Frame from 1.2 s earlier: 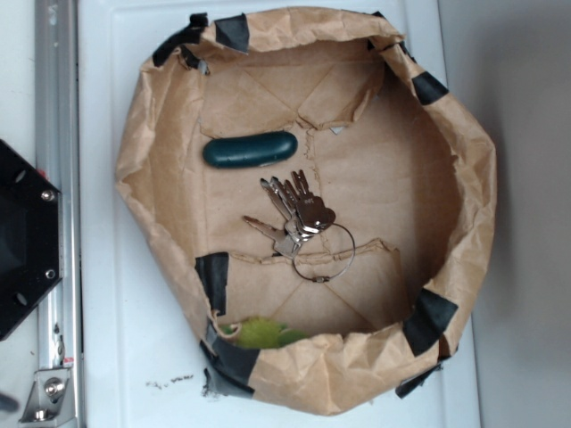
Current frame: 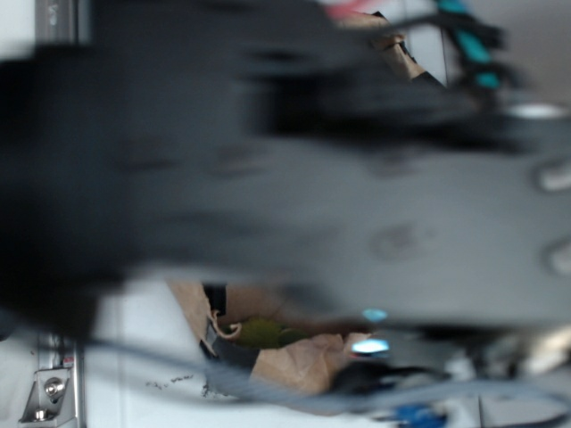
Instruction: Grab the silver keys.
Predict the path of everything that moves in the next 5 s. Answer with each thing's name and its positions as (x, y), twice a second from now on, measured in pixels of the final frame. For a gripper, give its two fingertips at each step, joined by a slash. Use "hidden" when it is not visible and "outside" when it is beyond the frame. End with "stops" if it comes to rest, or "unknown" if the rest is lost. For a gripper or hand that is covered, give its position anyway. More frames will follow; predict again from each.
black robot gripper: outside (379, 143)/(352, 241) (355, 140)/(335, 236) (326, 136)/(314, 231) (312, 146)/(307, 236) (319, 172)/(320, 255) (315, 184)/(330, 262) (312, 196)/(340, 268) (309, 206)/(346, 274) (309, 212)/(345, 278) (308, 218)/(344, 282)

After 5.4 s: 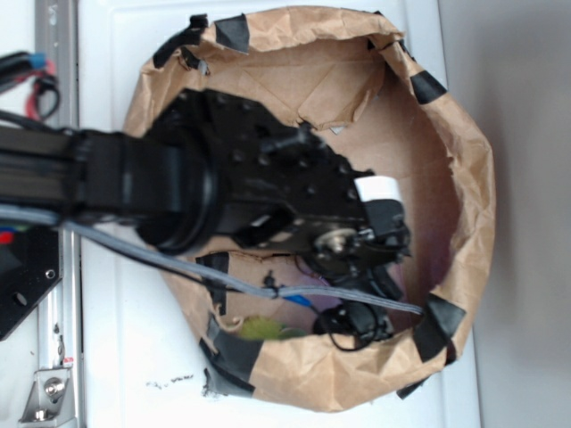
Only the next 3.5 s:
silver keys on a ring: (298, 221) (298, 221) (300, 220) (304, 221) (307, 224) (317, 175) (321, 153) (314, 201)
black robot gripper: (308, 223)/(344, 285) (313, 228)/(343, 278) (319, 236)/(335, 264) (323, 239)/(333, 256) (325, 240)/(335, 255) (331, 173)/(341, 188) (331, 137)/(342, 152) (327, 176)/(338, 191)

